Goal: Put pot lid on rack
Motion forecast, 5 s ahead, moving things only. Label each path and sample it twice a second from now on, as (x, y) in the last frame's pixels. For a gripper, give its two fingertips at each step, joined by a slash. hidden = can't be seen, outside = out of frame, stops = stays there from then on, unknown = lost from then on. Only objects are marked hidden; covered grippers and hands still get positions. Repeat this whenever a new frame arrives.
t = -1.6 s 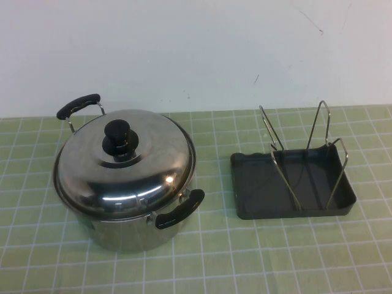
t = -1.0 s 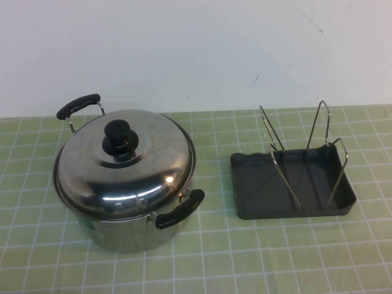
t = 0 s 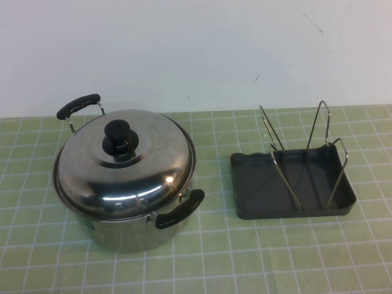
steel pot lid with black knob: (124, 163) (124, 163) (124, 163) (124, 163) (124, 163) (124, 163) (124, 163) (124, 163) (124, 163) (123, 161) (155, 129)
robot's left gripper: outside outside outside outside outside outside outside (76, 128)/(111, 135) (107, 130)/(141, 142) (118, 121)/(136, 128) (122, 86)/(140, 92)

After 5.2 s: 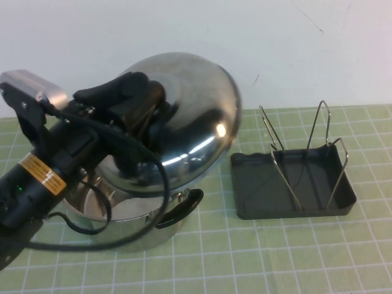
steel pot lid with black knob: (167, 124) (236, 120) (305, 116) (353, 117) (374, 105) (332, 97) (297, 108) (297, 132) (302, 136) stops
robot's left gripper: (142, 79)/(161, 86) (253, 38)/(276, 55) (280, 53)/(302, 75) (310, 76)/(333, 101) (274, 58)/(307, 91) (191, 122)/(191, 122) (131, 170)/(131, 170) (132, 192)/(132, 192) (133, 195)/(134, 195) (128, 189)/(128, 190) outside
robot's right gripper: outside (380, 204)/(377, 186) outside outside outside (326, 81)/(331, 78) (278, 115)/(281, 113) (264, 137)/(268, 136) (266, 151)/(296, 139) (302, 109)/(340, 92) outside

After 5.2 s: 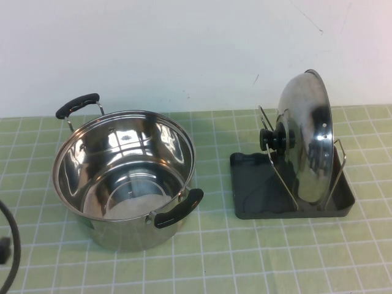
robot's left gripper: outside outside (23, 237)/(23, 237) (25, 239)/(25, 239) (28, 242)/(28, 242) outside outside outside stops

